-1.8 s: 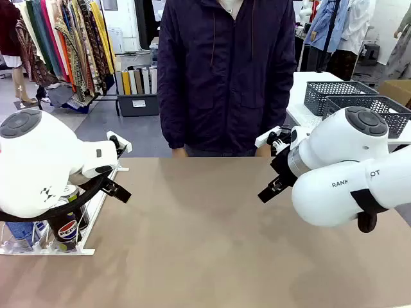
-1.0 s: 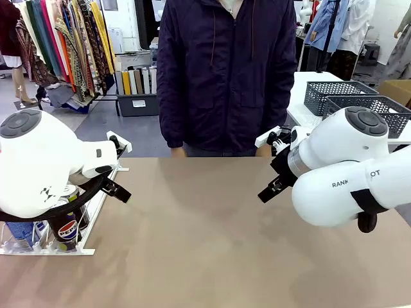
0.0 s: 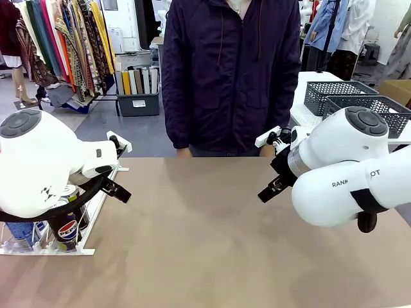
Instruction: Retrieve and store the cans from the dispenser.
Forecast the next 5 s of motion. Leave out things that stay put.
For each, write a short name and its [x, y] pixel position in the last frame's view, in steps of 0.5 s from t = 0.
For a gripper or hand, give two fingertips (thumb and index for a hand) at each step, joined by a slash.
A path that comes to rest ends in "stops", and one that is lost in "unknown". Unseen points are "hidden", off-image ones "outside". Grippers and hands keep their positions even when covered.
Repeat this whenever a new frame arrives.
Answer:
gray perforated plastic basket: [367, 117] [367, 117] [367, 117] [367, 117] [362, 125] [353, 141] [332, 182] [333, 189] [333, 193] stops
hand on the left: [191, 164]/[187, 171] [199, 164]/[195, 171] [240, 162]/[237, 169] [336, 115]/[339, 125] [327, 115]/[335, 128] [312, 120]/[322, 135] [285, 139]/[282, 157] [283, 144]/[281, 163] [258, 144]/[256, 158] [196, 149]/[193, 157] [177, 156]/[173, 163]
hand on the right: [261, 160]/[264, 167] [266, 157]/[270, 164] [281, 153]/[284, 158] [322, 96]/[319, 106] [324, 99]/[320, 108] [326, 109]/[324, 116] [329, 139]/[339, 139] [335, 142]/[332, 145] [305, 145]/[303, 150] [263, 151]/[268, 158] [253, 156]/[258, 163]
robot's left gripper: [129, 201]/[108, 187] [144, 192]/[124, 193] [5, 111]/[22, 142] outside outside outside [47, 157]/[23, 179] [32, 194]/outside [44, 191]/[4, 194] [58, 202]/[19, 207] [75, 206]/[39, 211]
robot's right gripper: [283, 184]/[262, 199] [276, 181]/[256, 178] [367, 144]/[370, 115] outside stops

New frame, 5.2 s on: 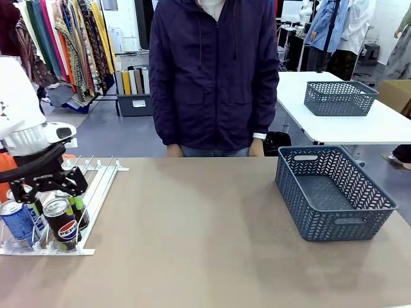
black Pepsi can: [63, 224] [63, 224] [63, 224] [51, 210] [39, 197] [28, 183] [28, 177] [28, 171] [66, 174] [129, 182] [193, 191]
black Pepsi can: [72, 207] [72, 207] [72, 207] [69, 213] [66, 219] [62, 225] stops
hand on the left: [182, 157]/[177, 165] [170, 161]/[165, 169] [178, 160]/[173, 167] [188, 159]/[183, 167] [198, 158]/[194, 166] [207, 157]/[204, 165] [202, 158]/[198, 166] [197, 159]/[193, 167] [195, 160]/[191, 167] stops
hand on the right: [250, 157]/[255, 164] [253, 157]/[258, 164] [251, 156]/[256, 163] [261, 158]/[265, 165] [271, 159]/[275, 166] [281, 161]/[285, 168] [276, 160]/[280, 167] [271, 159]/[275, 167] [268, 159]/[272, 166] stops
robot's left gripper: [79, 208]/[43, 213] [81, 209]/[45, 214] [77, 211]/[42, 214] [73, 212]/[48, 214] [71, 208]/[45, 211] [32, 163]/[1, 169] [27, 150]/outside [26, 150]/outside [121, 144]/[100, 143] [196, 167]/[179, 163] [202, 183]/[185, 178]

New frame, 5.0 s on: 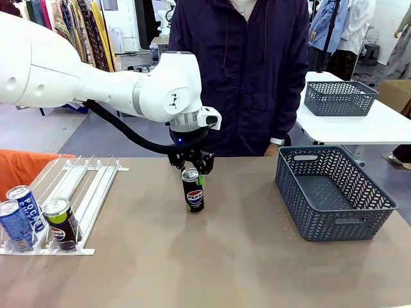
black Pepsi can: [193, 191] [194, 191] [195, 191] [195, 191] [211, 185] [249, 168] [288, 152] [313, 146] [317, 155] [321, 164] [324, 169]
hand on the left: [193, 159]/[189, 167] [193, 159]/[189, 167] [193, 159]/[189, 167] [214, 150]/[213, 157] [238, 141]/[240, 149] [268, 133]/[273, 143] [297, 126]/[305, 138] [300, 126]/[308, 138] [263, 136]/[266, 146] [225, 147]/[224, 154] [197, 155]/[194, 161]
hand on the right: [265, 158]/[270, 166] [266, 158]/[270, 166] [266, 158]/[270, 166] [266, 158]/[270, 166] [267, 158]/[271, 166] [269, 158]/[274, 166] [272, 158]/[276, 166] [271, 158]/[275, 166] [265, 158]/[269, 166] [259, 159]/[264, 166] [255, 159]/[259, 166]
robot's left gripper: [202, 183]/[185, 178] [203, 184]/[186, 179] [207, 183]/[183, 175] [182, 131]/[155, 130] [32, 78]/[28, 105] outside outside outside outside [37, 174]/[9, 174] [54, 190]/[22, 189]

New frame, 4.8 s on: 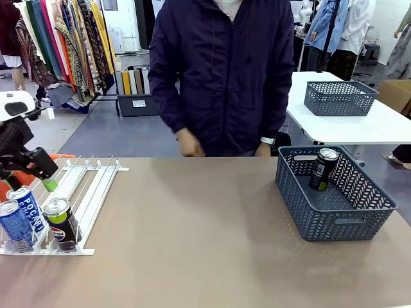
black Pepsi can: [62, 225] [62, 224] [61, 224] [62, 224] [62, 225] [62, 225] [61, 224] [55, 206] [41, 168] [32, 145] [54, 153]
hand on the left: [203, 153]/[199, 159] [189, 158]/[185, 164] [175, 163]/[171, 170] [172, 164]/[168, 171] [178, 161]/[174, 169] [191, 160]/[187, 167] [199, 158]/[195, 166] [200, 158]/[196, 166] [199, 158]/[195, 166] stops
hand on the right: [256, 159]/[260, 166] [253, 160]/[258, 167] [251, 160]/[256, 167] [251, 160]/[255, 167] [253, 158]/[258, 166] [264, 159]/[269, 166] [269, 160]/[274, 167] stops
robot's left gripper: [52, 189]/[20, 188] [54, 189]/[23, 188] [65, 209]/[31, 210] [75, 212]/[42, 213] [76, 215]/[44, 216] [75, 217]/[48, 217] [73, 218]/[52, 218] [71, 208]/[49, 208] [47, 143]/[19, 144] [44, 138]/[17, 139] [78, 142]/[54, 142]

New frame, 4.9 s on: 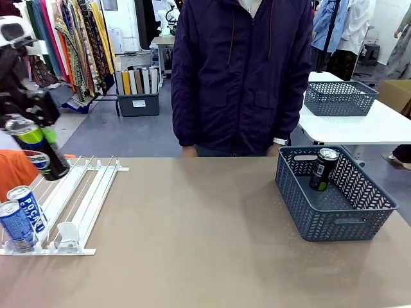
black Pepsi can: [39, 148] [118, 170] [183, 188] [188, 192] [193, 196] [196, 199] [196, 199] [196, 199] [196, 199] [206, 190] [232, 182]
hand on the left: [196, 159]/[193, 167] [196, 159]/[193, 167] [196, 159]/[193, 167] [196, 159]/[192, 167] [196, 160]/[192, 167] [196, 160]/[192, 167] [201, 158]/[197, 165] [213, 152]/[209, 160] [216, 166]/[198, 175] [218, 171]/[201, 181] [235, 160]/[226, 171]
robot's left gripper: [58, 140]/[32, 141] [172, 164]/[151, 161] [196, 185]/[178, 180] [204, 191]/[186, 187] [206, 194]/[188, 189] [208, 177]/[181, 169] [190, 143]/[162, 141] [190, 143]/[162, 141] [185, 132]/[158, 136] [101, 72]/[77, 92] outside

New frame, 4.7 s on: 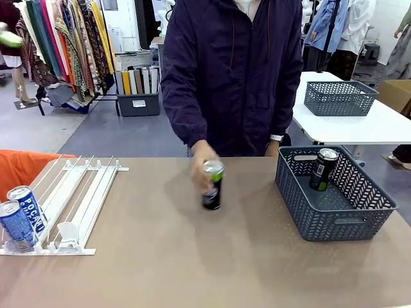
gray perforated plastic basket: [333, 193] [333, 193] [333, 193] [333, 193] [333, 193] [333, 193] [333, 193] [333, 193] [336, 191] [349, 167] [366, 129]
black Pepsi can: [324, 169] [324, 169] [324, 169] [324, 169] [324, 169] [324, 169] [324, 169] [324, 169] [324, 167] [333, 149] [349, 125]
black Pepsi can: [213, 185] [245, 180] [277, 174] [303, 170] [303, 170] [303, 170] [303, 170] [303, 170] [304, 168] [318, 149] [341, 121]
hand on the left: [220, 167]/[210, 178] [245, 156]/[238, 166] [270, 144]/[265, 153] [259, 130]/[256, 137] [184, 157]/[180, 165] [183, 161]/[179, 169] [210, 158]/[206, 169] [257, 149]/[251, 167] [285, 144]/[284, 166] [308, 133]/[316, 150] [351, 114]/[360, 123]
hand on the right: [265, 157]/[270, 165] [272, 158]/[276, 165] [279, 159]/[283, 166] [279, 160]/[284, 167] [259, 160]/[263, 167] [260, 161]/[265, 168] [282, 156]/[289, 164] [317, 147]/[329, 158] [334, 142]/[349, 151] [333, 127]/[342, 133] [337, 103]/[336, 110]
robot's left gripper: [24, 48]/[14, 84] outside outside outside outside outside [12, 180]/outside [8, 187]/outside [14, 190]/outside [17, 206]/outside [27, 215]/outside

